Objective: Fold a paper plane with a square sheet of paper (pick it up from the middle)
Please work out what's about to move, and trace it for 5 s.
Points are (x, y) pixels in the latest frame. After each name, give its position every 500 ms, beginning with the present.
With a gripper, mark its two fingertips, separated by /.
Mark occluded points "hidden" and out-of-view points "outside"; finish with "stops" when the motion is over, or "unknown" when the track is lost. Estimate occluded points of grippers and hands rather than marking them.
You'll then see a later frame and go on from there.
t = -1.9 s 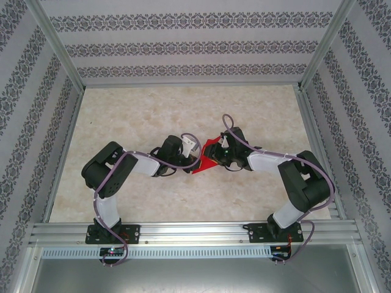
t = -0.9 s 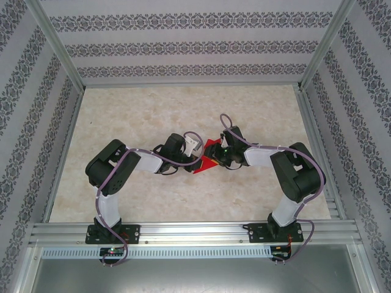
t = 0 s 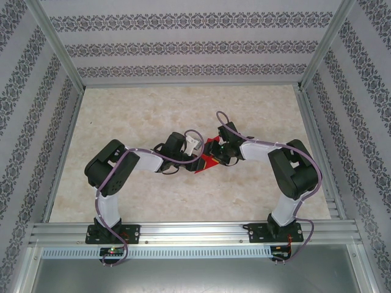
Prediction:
robot's left gripper: (201, 163)/(205, 165) (193, 160)/(196, 160) (193, 162)/(196, 162) (196, 159)/(197, 159) (201, 160)/(202, 160) (204, 162)/(204, 162) stops
robot's right gripper: (204, 154)/(212, 159) (205, 154)/(214, 159) (207, 156)/(214, 159) (207, 157)/(214, 160) (206, 157)/(214, 160) (206, 157)/(214, 160) (206, 157)/(214, 160) (206, 157)/(214, 161) (206, 158)/(214, 161) (205, 157)/(214, 161) (207, 146)/(217, 150)

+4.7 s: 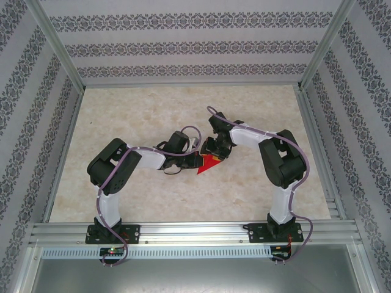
robot's right gripper: (204, 155)/(213, 159) (211, 142)/(215, 144) (207, 154)/(207, 154) (206, 156)/(207, 156) (204, 158)/(204, 158) (208, 157)/(208, 157) (209, 154)/(209, 154) (204, 156)/(204, 156) (202, 158)/(202, 158) (207, 155)/(207, 155) (207, 143)/(207, 143)

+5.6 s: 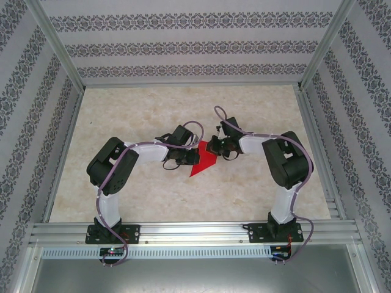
robot's left gripper: (197, 162)/(197, 162) (197, 162)/(197, 162) (197, 162)/(197, 162) (197, 162)/(197, 162) (198, 162)/(198, 162) (198, 162)/(198, 162) (198, 163)/(198, 163) (199, 167)/(201, 167) (198, 169)/(199, 168) (196, 169)/(198, 169) (197, 172)/(199, 172)
robot's right gripper: (207, 150)/(207, 150) (217, 137)/(217, 137) (204, 149)/(204, 149) (209, 147)/(209, 147) (215, 137)/(215, 137) (205, 155)/(205, 155) (201, 156)/(201, 156) stops

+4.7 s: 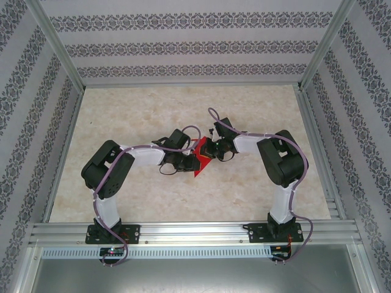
robot's left gripper: (197, 170)/(199, 170) (197, 172)/(199, 172) (194, 173)/(196, 173) (193, 176)/(193, 176) (195, 167)/(196, 167) (199, 164)/(200, 164) (199, 169)/(199, 169) (196, 173)/(196, 173) (194, 173)/(194, 173) (195, 169)/(195, 169) (194, 169)/(194, 169)

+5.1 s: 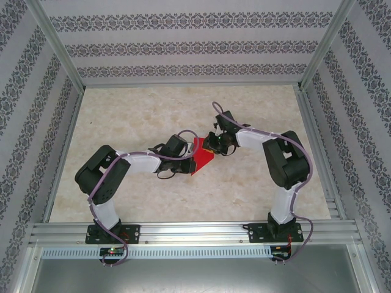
red folded paper: (202, 153) (202, 153) (201, 153) (198, 145) (194, 133) (189, 130) (190, 131) (179, 131) hidden (178, 144) (180, 147)
robot's left gripper: (194, 169)/(195, 169) (185, 158)/(192, 157) (177, 161)/(188, 158) (167, 159)/(182, 153) (175, 148)/(189, 143) (185, 143)/(192, 139) (187, 140)/(189, 139) (178, 140)/(179, 140) (165, 141)/(166, 141) (176, 149)/(185, 153) (156, 141)/(175, 137)
robot's right gripper: (203, 148)/(206, 150) (204, 148)/(211, 152) (199, 151)/(204, 154) (197, 148)/(198, 149) (195, 129)/(195, 129) (190, 126)/(190, 126) (189, 128)/(190, 129) (202, 125)/(211, 133) (219, 135)/(236, 143) (226, 139)/(243, 148) (204, 145)/(218, 150)

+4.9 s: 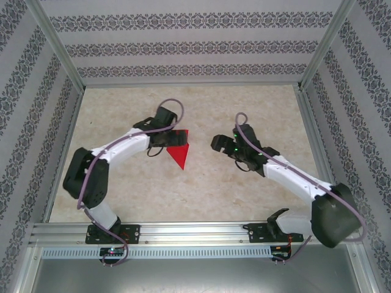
red folded paper: (179, 146) (182, 149) (186, 151) (189, 153) (192, 152) stops
robot's left gripper: (165, 142)/(182, 140) (136, 145)/(155, 137) (133, 144)/(151, 135) (139, 143)/(156, 134) (147, 146)/(162, 137) (160, 154)/(174, 144) (172, 161)/(184, 152) (181, 161)/(188, 155) (185, 159)/(191, 154) stops
robot's right gripper: (214, 143)/(231, 150) (174, 147)/(183, 150) (167, 152)/(176, 154) (189, 164)/(197, 162) (191, 152)/(200, 154) (191, 152)/(198, 155) (194, 148)/(199, 154) stops

